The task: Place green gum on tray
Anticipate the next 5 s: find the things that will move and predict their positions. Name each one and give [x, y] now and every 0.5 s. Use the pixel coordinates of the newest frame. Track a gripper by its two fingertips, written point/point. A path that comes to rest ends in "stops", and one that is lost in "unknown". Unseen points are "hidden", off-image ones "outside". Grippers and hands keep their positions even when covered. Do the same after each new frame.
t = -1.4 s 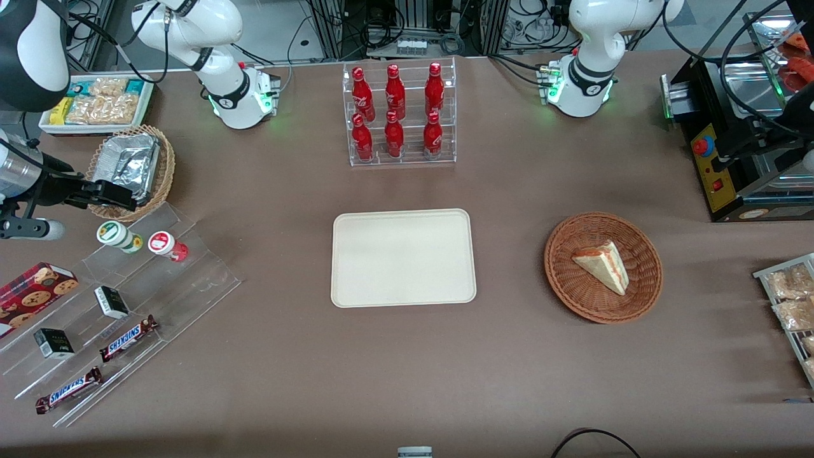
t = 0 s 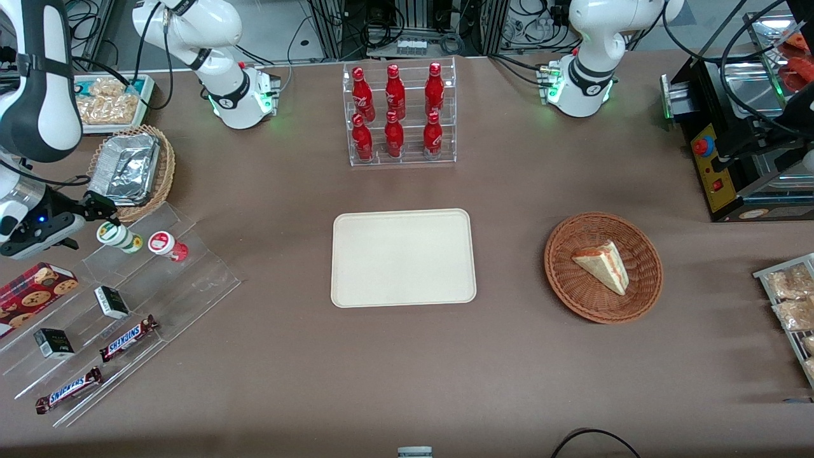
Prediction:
green gum bottle: [120, 237] [120, 237] [120, 237] [120, 237] [114, 234] [121, 230] [145, 228] hidden hidden hidden hidden
gripper: [77, 245]/[116, 224] [89, 245]/[125, 224] [89, 245]/[125, 225] [97, 244]/[127, 227] [101, 244]/[124, 231] [92, 235]/[115, 220] [151, 229]/[176, 215] [258, 213]/[283, 205] [347, 222]/[371, 220] [385, 236]/[407, 235] [393, 236]/[414, 234]

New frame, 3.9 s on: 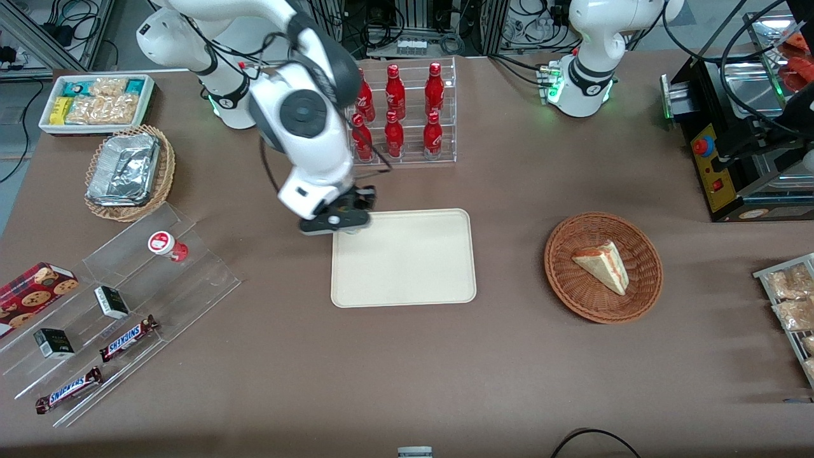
gripper: [336, 219]/[360, 216] [381, 235]/[404, 234] [392, 236]/[413, 234] [398, 235]/[418, 233] [388, 240]/[421, 238] [343, 227]/[383, 225] [222, 203]/[265, 199] [130, 189]/[174, 188] [89, 187]/[133, 189] [77, 189]/[123, 188] [86, 192]/[132, 191]

